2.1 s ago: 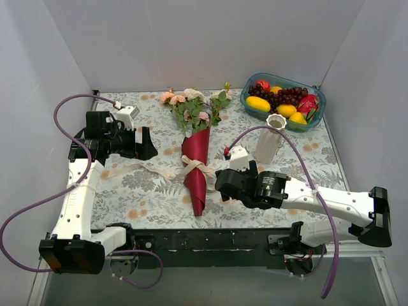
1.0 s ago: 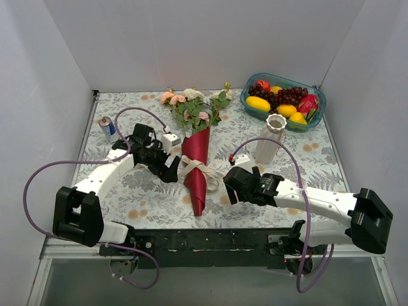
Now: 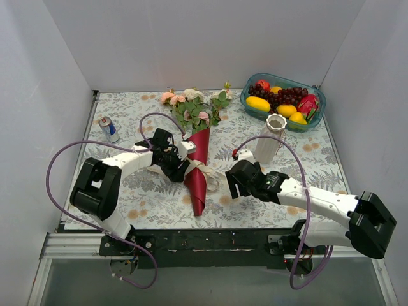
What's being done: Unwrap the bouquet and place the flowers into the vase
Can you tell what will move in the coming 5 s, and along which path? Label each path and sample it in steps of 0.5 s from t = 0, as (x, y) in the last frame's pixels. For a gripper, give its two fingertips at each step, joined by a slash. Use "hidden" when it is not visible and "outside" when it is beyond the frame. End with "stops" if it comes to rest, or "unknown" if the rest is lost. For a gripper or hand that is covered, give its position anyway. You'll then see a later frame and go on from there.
cream ribbon: (178, 171) (179, 171) (180, 170) (180, 169) (182, 168) (189, 167) (187, 171) (185, 175) (182, 178) stops
dark red wrapping paper: (196, 168) (196, 168) (196, 168) (196, 168) (197, 168) (196, 168) (199, 169) (204, 170) (209, 172) stops
robot's left gripper: (177, 173)/(183, 180) (178, 176)/(179, 177) (178, 171)/(178, 172) (177, 171)/(178, 172) (177, 169)/(177, 170) (160, 156)/(162, 156) (125, 148)/(127, 149) (81, 150)/(107, 157) (105, 120)/(129, 131) (167, 135)/(179, 149) (179, 143)/(188, 152)
robot's right gripper: (234, 189)/(251, 183) (229, 186)/(245, 179) (218, 177)/(232, 168) (211, 174)/(222, 166) (218, 170)/(218, 170) (240, 157)/(240, 157) (267, 167)/(267, 167) (282, 171)/(300, 171) (281, 157)/(305, 158) (269, 156)/(291, 154) (264, 157)/(284, 153)

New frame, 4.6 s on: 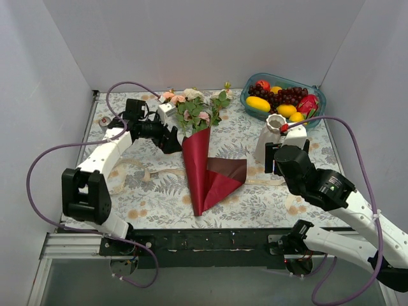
dark red wrapping paper: (209, 172) (209, 172) (209, 172) (209, 172) (209, 172) (209, 173) (209, 174) (205, 171) (198, 166) (197, 175) (196, 175)
robot's left gripper: (172, 137)/(183, 149) (181, 139)/(189, 149) (187, 139)/(191, 144) (189, 135)/(190, 136) (187, 131)/(192, 137) (185, 143)/(189, 147) (187, 147)/(188, 148) (188, 138)/(189, 138) (193, 124)/(193, 124) (187, 125)/(193, 130) (172, 149)/(175, 153)
robot's right gripper: (268, 156)/(289, 154) (262, 156)/(282, 153) (261, 158)/(279, 154) (260, 162)/(277, 158) (259, 164)/(276, 161) (257, 166)/(273, 162) (256, 167)/(272, 163) (255, 167)/(270, 163) (255, 167)/(270, 163) (254, 169)/(270, 164) (253, 171)/(269, 167)

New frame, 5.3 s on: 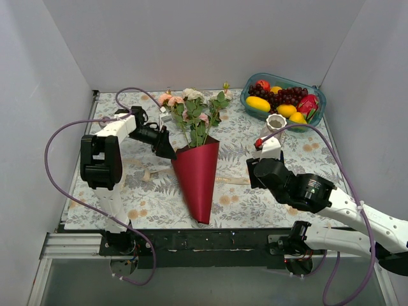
dark red wrapping paper: (196, 175) (197, 175) (199, 176) (202, 176) (212, 176) (218, 178) (225, 183) (232, 188) stops
robot's left gripper: (175, 154)/(177, 158) (178, 158)/(178, 159) (187, 141)/(187, 142) (202, 134)/(205, 142) (185, 129)/(192, 136) (178, 150)/(187, 156) (207, 137)/(214, 147) (227, 142)/(228, 154) (235, 151)/(236, 162) (237, 151)/(238, 162) (236, 158)/(236, 162)
robot's right gripper: (251, 172)/(268, 167) (251, 170)/(267, 165) (252, 170)/(269, 166) (254, 171)/(271, 167) (257, 168)/(275, 164) (258, 163)/(276, 158) (264, 158)/(283, 154) (268, 159)/(287, 154) stops

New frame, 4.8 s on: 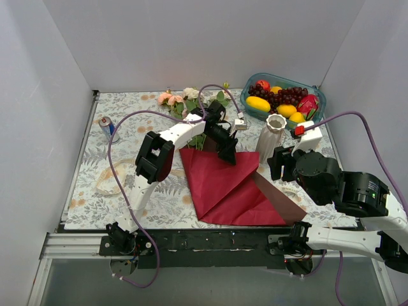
dark red wrapping paper: (232, 189) (232, 189) (233, 186) (230, 186) (226, 187) (222, 187) (218, 187) (212, 187) (209, 187) stops
robot's left gripper: (236, 156)/(236, 165) (235, 160)/(234, 161) (231, 147)/(231, 148) (198, 147)/(198, 149) (156, 154)/(157, 157) (137, 130)/(150, 151) (125, 103)/(147, 119) (159, 136)/(176, 146) (164, 160)/(177, 170) (180, 168)/(190, 176) (187, 163)/(197, 172)
robot's right gripper: (268, 159)/(286, 154) (266, 159)/(284, 154) (264, 158)/(282, 153) (262, 157)/(280, 151) (259, 160)/(276, 154) (248, 164)/(266, 157) (240, 164)/(258, 157) (234, 162)/(253, 155) (236, 161)/(255, 154) (239, 163)/(258, 157) (240, 165)/(258, 159)

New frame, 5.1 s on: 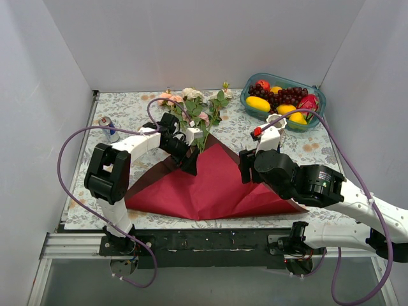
robot's left gripper: (187, 165)/(196, 174) (187, 159)/(197, 169) (187, 159)/(198, 169) (189, 168)/(195, 174) (192, 167)/(194, 169) (195, 164)/(196, 167) (191, 152)/(200, 165) (187, 158)/(195, 166) (188, 163)/(194, 169) (191, 165)/(192, 166) (193, 165)/(193, 166)

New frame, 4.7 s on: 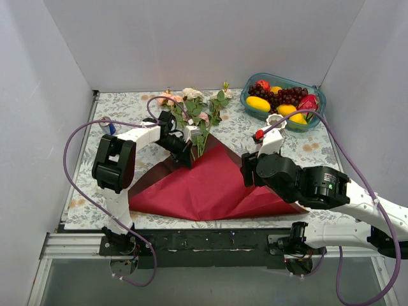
dark red wrapping paper: (209, 187) (209, 187) (209, 188) (210, 190) (210, 193) (209, 203) (209, 211) (208, 217) stops
robot's left gripper: (191, 167)/(192, 168) (194, 166)/(194, 167) (189, 189)/(189, 190) (183, 200)/(183, 201) (179, 201)/(174, 217) (171, 153)/(182, 180) (174, 153)/(190, 168) (156, 155)/(175, 160) (149, 161)/(166, 163) stops
robot's right gripper: (241, 168)/(258, 162) (243, 165)/(260, 158) (245, 160)/(264, 153) (231, 167)/(248, 159) (215, 187)/(230, 178) (207, 229)/(220, 216) (220, 204)/(238, 194) (209, 156)/(225, 151) (191, 143)/(201, 140) (194, 142)/(201, 139) (197, 144)/(198, 144)

